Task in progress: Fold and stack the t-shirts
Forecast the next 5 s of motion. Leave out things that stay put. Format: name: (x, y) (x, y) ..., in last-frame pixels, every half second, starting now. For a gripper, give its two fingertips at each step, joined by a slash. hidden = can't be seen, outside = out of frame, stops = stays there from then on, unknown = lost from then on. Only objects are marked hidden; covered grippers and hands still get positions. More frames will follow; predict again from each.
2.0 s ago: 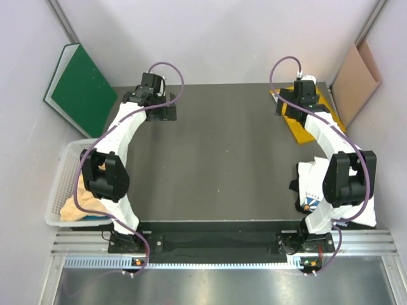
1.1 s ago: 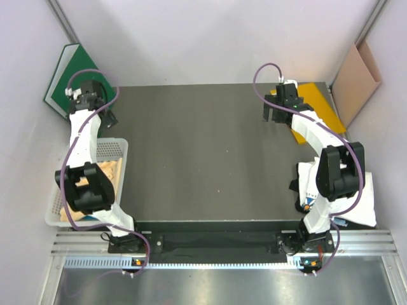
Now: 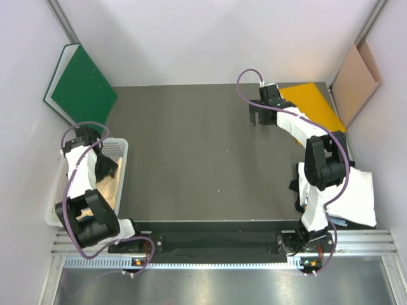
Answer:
pale yellow t-shirt: (93, 193) (93, 191) (80, 163) (149, 122) (216, 137) (210, 153) (202, 159) (201, 158) (224, 134) (224, 144) (224, 147)
robot's left gripper: (95, 195)/(112, 178) (114, 183)/(114, 183) (79, 142)/(79, 142) (167, 98)/(167, 98) (192, 119)/(192, 119) (175, 163)/(178, 163) (152, 164)/(174, 159) (168, 164)/(168, 164) (157, 130)/(157, 130) (151, 175)/(173, 172) (180, 117)/(199, 112)
robot's right gripper: (255, 122)/(275, 121) (254, 124)/(274, 123) (250, 128)/(270, 126) (251, 126)/(271, 125) (270, 129)/(290, 132) (257, 123)/(277, 126) (223, 140)/(239, 137) (228, 146)/(229, 146) (259, 133)/(259, 133) (263, 134)/(278, 137) (260, 129)/(279, 131)

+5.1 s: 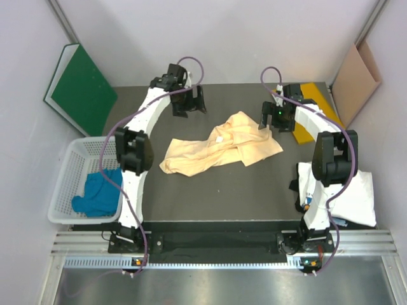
pale yellow t-shirt: (224, 147) (224, 147) (224, 147) (224, 147) (224, 147) (240, 133) (243, 130) (241, 133) (239, 134) (231, 125) (235, 113)
robot's left gripper: (189, 117)/(206, 113) (208, 139)/(224, 139) (197, 125)/(197, 125) (191, 113)/(191, 113) (187, 117)/(193, 117) (180, 130)/(199, 129) (191, 125)/(208, 123) (210, 95)/(225, 94) (228, 103)/(229, 103) (211, 90)/(211, 90) (253, 62)/(253, 62)
robot's right gripper: (260, 128)/(278, 131) (257, 128)/(275, 130) (250, 127)/(268, 130) (216, 131)/(235, 127) (240, 136)/(241, 136) (248, 93)/(248, 93) (250, 84)/(250, 83) (240, 91)/(241, 91) (234, 94)/(235, 94) (234, 106)/(257, 102) (283, 123)/(304, 129)

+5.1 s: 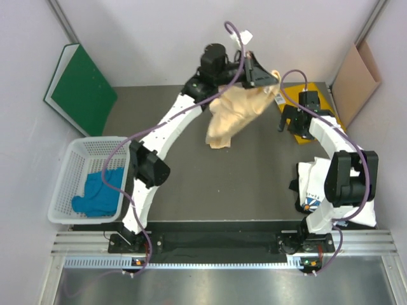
pale yellow t-shirt: (238, 110) (209, 136) (195, 143) (195, 144) (195, 144) (195, 144) (200, 143) (207, 141) stops
robot's left gripper: (277, 79)/(277, 79) (166, 54)/(166, 54) (170, 150)/(170, 150) (169, 139)/(169, 139) (170, 140)/(170, 140) (168, 140)/(168, 140) (152, 129)/(152, 129) (140, 120)/(158, 110) (197, 145)/(214, 147) (190, 146)/(206, 150) (198, 147)/(210, 152)
robot's right gripper: (281, 130)/(302, 136) (279, 131)/(299, 138) (267, 132)/(286, 138) (246, 126)/(261, 131) (241, 123)/(247, 128) (246, 129)/(246, 129) (278, 97)/(278, 97) (272, 110)/(272, 110) (271, 116)/(271, 116) (270, 119)/(270, 119) (269, 120)/(269, 120)

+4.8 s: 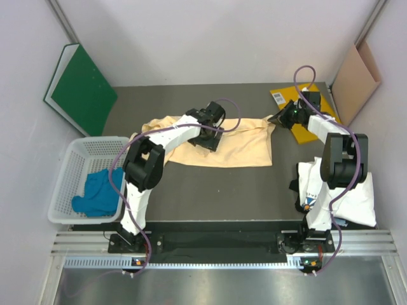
pale yellow t-shirt: (207, 142) (207, 142) (207, 141) (208, 131) (206, 105) (209, 123) (222, 152) (226, 157) stops
robot's left gripper: (196, 146)/(211, 151) (195, 150)/(206, 154) (200, 152)/(200, 152) (152, 88)/(152, 88) (121, 66)/(121, 66) (90, 30)/(90, 30) (164, 83)/(164, 83) (158, 108)/(174, 104) (148, 107)/(158, 100) (172, 111)/(172, 111) (156, 103)/(156, 103)
robot's right gripper: (269, 120)/(269, 120) (269, 120)/(269, 120) (269, 120)/(269, 120) (280, 93)/(280, 93) (308, 63)/(309, 63) (332, 80)/(332, 80) (280, 91)/(280, 91) (270, 96)/(270, 96) (269, 98)/(269, 98) (270, 99)/(270, 99) (273, 104)/(273, 104)

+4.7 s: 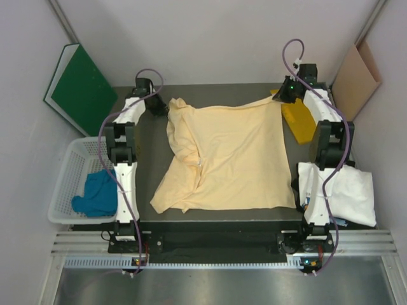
robot's left gripper: (170, 112)/(170, 112) (155, 82)/(155, 82) (184, 139)/(201, 134) (176, 109)/(193, 102) (192, 121)/(208, 124) (179, 124)/(194, 134) (197, 127)/(203, 132) (177, 113)/(177, 113) (153, 111)/(173, 110) (145, 111)/(161, 104) (158, 114)/(164, 107)
robot's right gripper: (274, 99)/(274, 99) (272, 110)/(272, 110) (272, 114)/(272, 114) (272, 117)/(272, 117) (272, 117)/(272, 117) (271, 118)/(271, 118) (271, 120)/(271, 120) (271, 123)/(271, 123) (270, 125)/(270, 125) (269, 126)/(270, 126) (266, 125)/(266, 125)

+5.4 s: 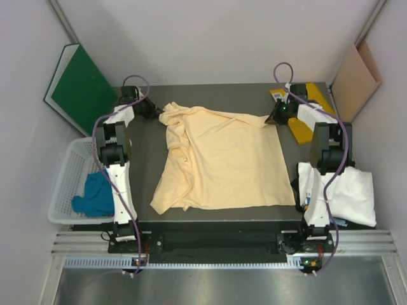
pale yellow t-shirt: (223, 159) (219, 135) (214, 111) (210, 87) (210, 112) (210, 139) (211, 149) (211, 148) (211, 157) (211, 160) (211, 166)
robot's left gripper: (165, 113)/(165, 113) (149, 82)/(149, 82) (140, 55)/(140, 55) (83, 35)/(83, 35) (73, 5)/(73, 5) (147, 64)/(147, 64) (158, 74)/(158, 74) (161, 82)/(161, 82) (160, 107)/(160, 107) (154, 110)/(154, 110) (155, 137)/(155, 137)
robot's right gripper: (266, 123)/(266, 123) (267, 109)/(267, 109) (278, 76)/(278, 76) (354, 58)/(354, 58) (357, 54)/(358, 54) (281, 82)/(281, 82) (279, 86)/(279, 86) (278, 94)/(278, 94) (274, 118)/(274, 119) (280, 128)/(281, 129) (273, 127)/(289, 136)

